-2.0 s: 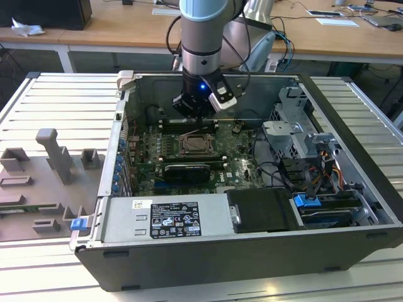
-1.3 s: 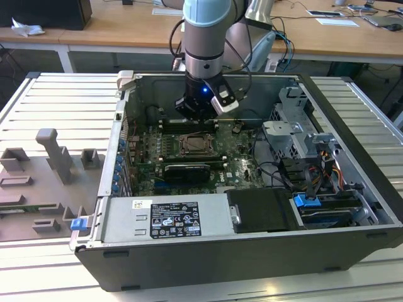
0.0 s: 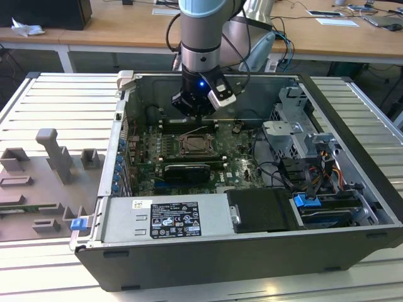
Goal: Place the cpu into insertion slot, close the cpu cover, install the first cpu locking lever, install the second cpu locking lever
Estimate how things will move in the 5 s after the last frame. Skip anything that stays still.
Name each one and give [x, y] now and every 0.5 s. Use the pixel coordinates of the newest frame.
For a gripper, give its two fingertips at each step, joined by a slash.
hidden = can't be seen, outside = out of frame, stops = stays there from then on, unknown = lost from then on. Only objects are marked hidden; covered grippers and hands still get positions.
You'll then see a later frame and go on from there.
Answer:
gripper: [199, 127]/[198, 127] [199, 127]/[198, 127] [201, 129]/[201, 129] [202, 131]/[202, 131] [202, 132]/[201, 132] stops

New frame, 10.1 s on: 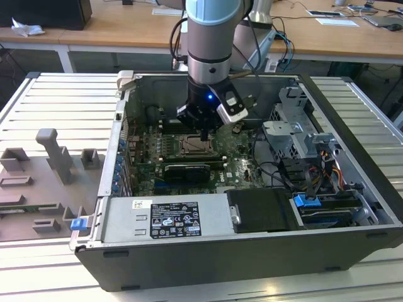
gripper: [205, 141]/[205, 141] [205, 139]/[205, 139] [206, 142]/[205, 142] [206, 143]/[206, 143] [206, 146]/[206, 146] [203, 148]/[203, 148] [197, 150]/[197, 150] [191, 152]/[191, 152] [190, 153]/[190, 154] [188, 154]/[188, 154] [185, 155]/[185, 155]

